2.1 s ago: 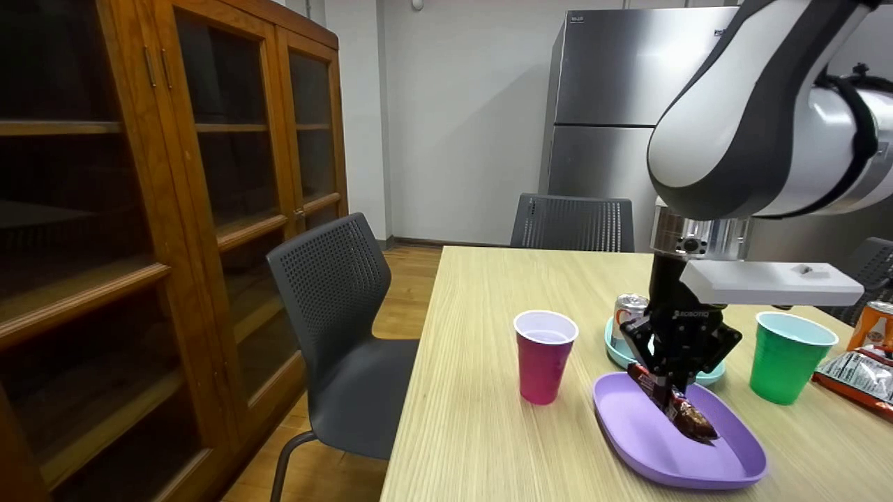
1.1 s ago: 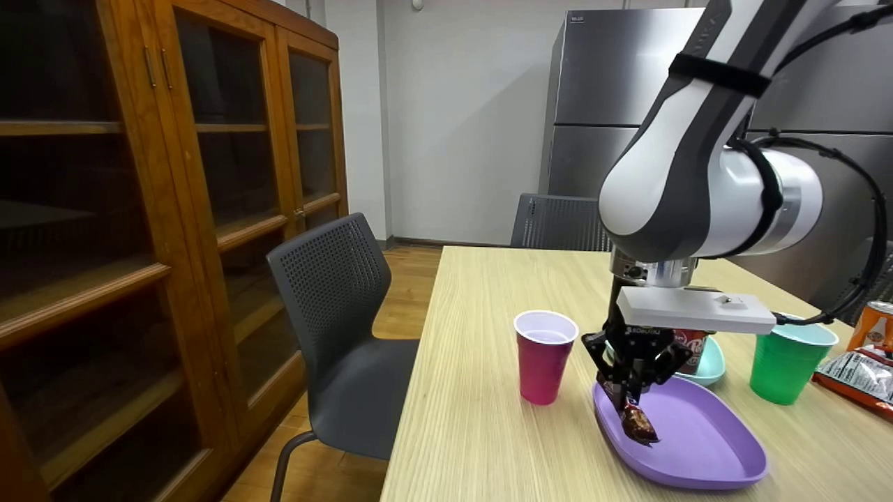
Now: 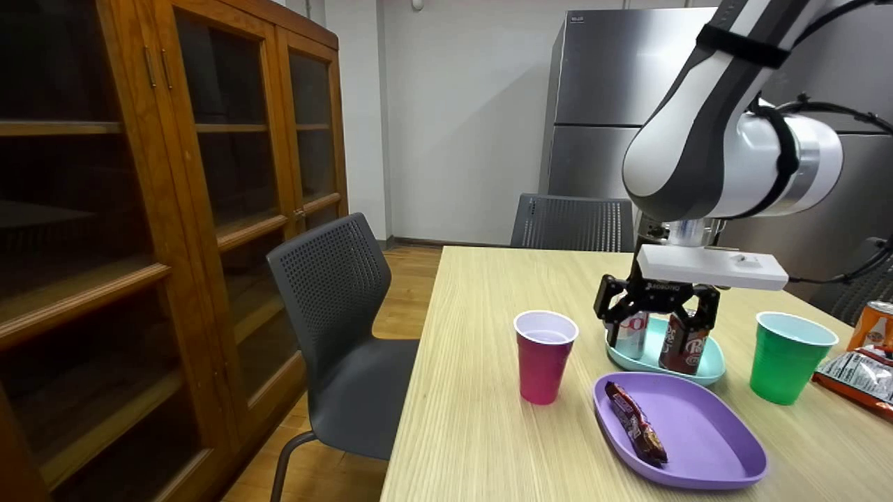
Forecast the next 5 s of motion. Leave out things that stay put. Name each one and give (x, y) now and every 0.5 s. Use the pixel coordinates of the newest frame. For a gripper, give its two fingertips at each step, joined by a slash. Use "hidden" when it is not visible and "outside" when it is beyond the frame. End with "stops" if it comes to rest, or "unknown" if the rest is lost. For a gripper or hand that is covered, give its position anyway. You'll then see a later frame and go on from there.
gripper: (672, 351)/(614, 348) (690, 297)/(630, 290) (737, 265)/(675, 258) (792, 244)/(725, 234) (807, 246)/(739, 234) (814, 248)/(747, 235) (826, 264)/(761, 249) (815, 287)/(754, 272) (810, 310)/(750, 296) (825, 327)/(762, 312) (831, 340)/(767, 325)

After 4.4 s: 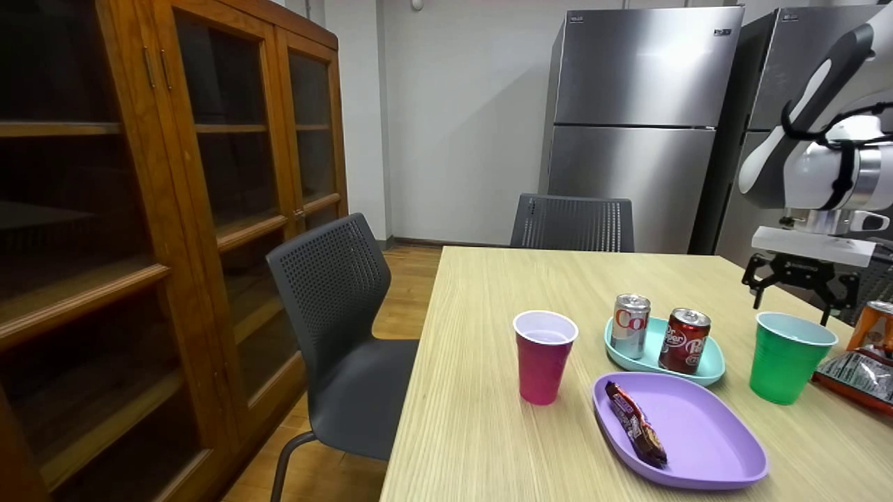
dark brown candy bar: hidden hidden hidden hidden hidden (809, 319) (814, 297) (802, 281) (779, 276) (756, 272) (740, 283)
gripper: (822, 325)/(760, 310) (831, 337)/(767, 322) (830, 349)/(766, 333) (821, 354)/(773, 342) (800, 352)/(790, 350) (805, 337)/(804, 337) (814, 292)/(813, 292) (811, 272)/(810, 272) (784, 267)/(784, 267) (755, 269)/(754, 269) (736, 279)/(735, 279)

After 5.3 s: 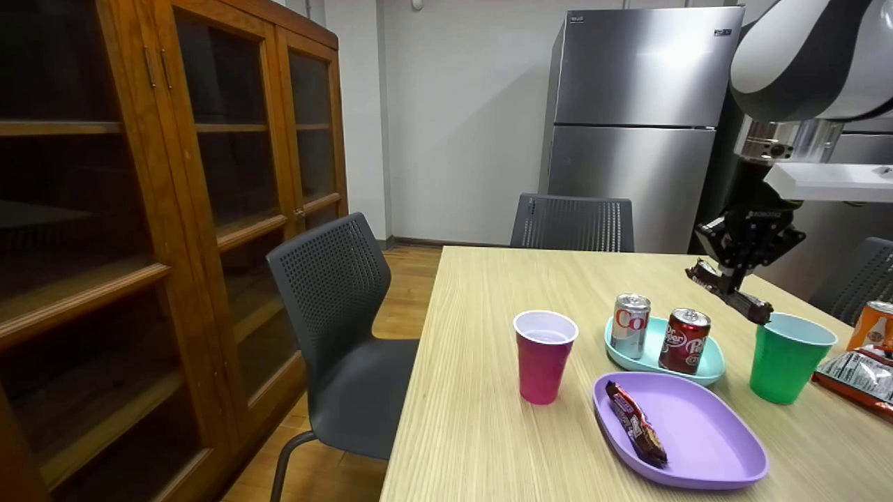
dark brown candy bar: (730, 291) (721, 319) (707, 346) (680, 360) (670, 376) (665, 391) (660, 409) (656, 423) stops
gripper: (728, 290)/(727, 290) (722, 317)/(721, 317) (705, 341)/(704, 341) (674, 355)/(673, 355) (668, 375)/(667, 374) (655, 390)/(654, 389) (667, 398)/(652, 396) (690, 376)/(639, 369) (723, 330)/(661, 322) (743, 282)/(682, 272) (780, 258)/(717, 245)

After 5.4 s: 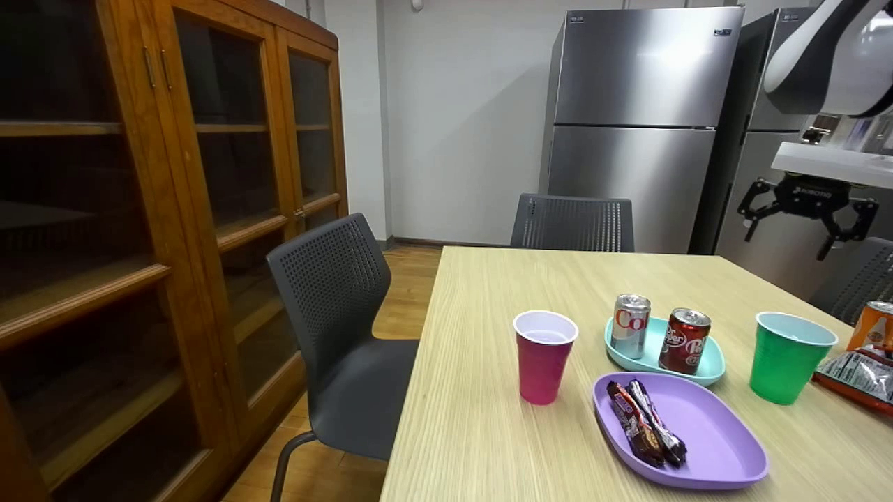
gripper: (816, 257)/(749, 242) (856, 270)/(786, 253) (852, 270)/(783, 253) (853, 271)/(784, 254) (888, 283)/(815, 264) outside/(832, 277) outside/(833, 289) outside/(836, 298) outside/(845, 297) outside/(851, 293) outside/(851, 294)

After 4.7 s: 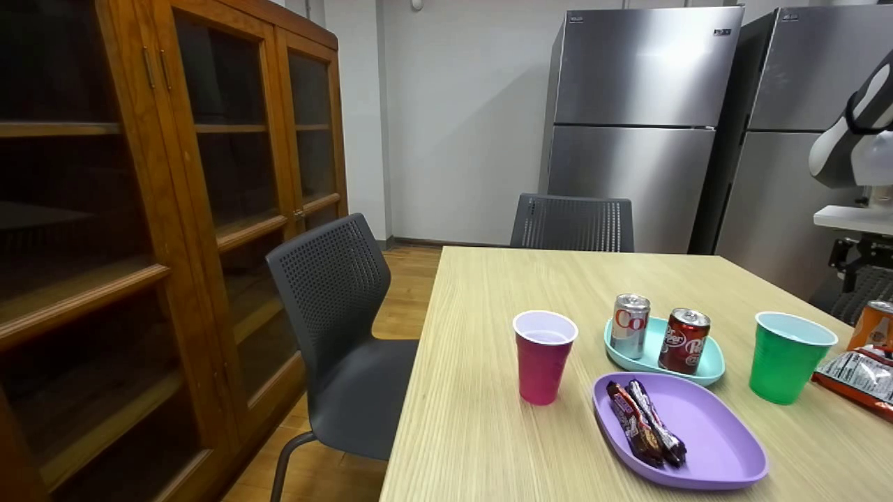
orange soda can: (872, 332) (872, 332) (872, 332) (872, 332) (872, 332) (872, 330) (872, 327) (869, 320) (847, 300) (818, 290) (786, 292)
gripper: outside/(851, 294) outside/(851, 294) outside/(851, 295) outside/(851, 297) outside/(850, 308) outside/(853, 318) outside/(859, 321) outside/(855, 312) (874, 299)/(828, 289) (847, 291)/(802, 281) (813, 293)/(768, 284)

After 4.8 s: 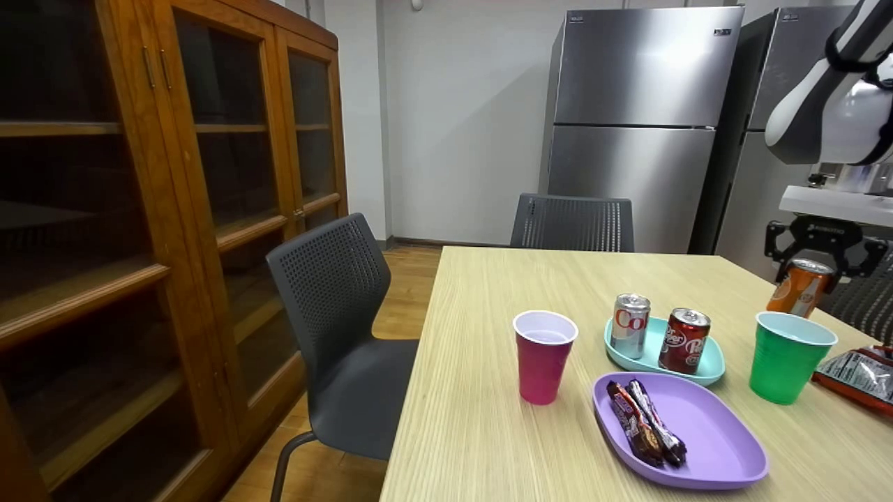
orange soda can: (798, 291) (768, 293) (739, 290) (719, 295) (706, 304) (695, 313) (695, 317) (694, 324) stops
gripper: (827, 292)/(782, 283) (794, 293)/(751, 285) (763, 290)/(722, 283) (735, 289)/(696, 283) (719, 300)/(680, 293) (717, 313)/(679, 306) (718, 316)/(679, 309) (730, 306)/(672, 296) (748, 276)/(690, 266) (805, 248)/(739, 239) (875, 243)/(798, 233)

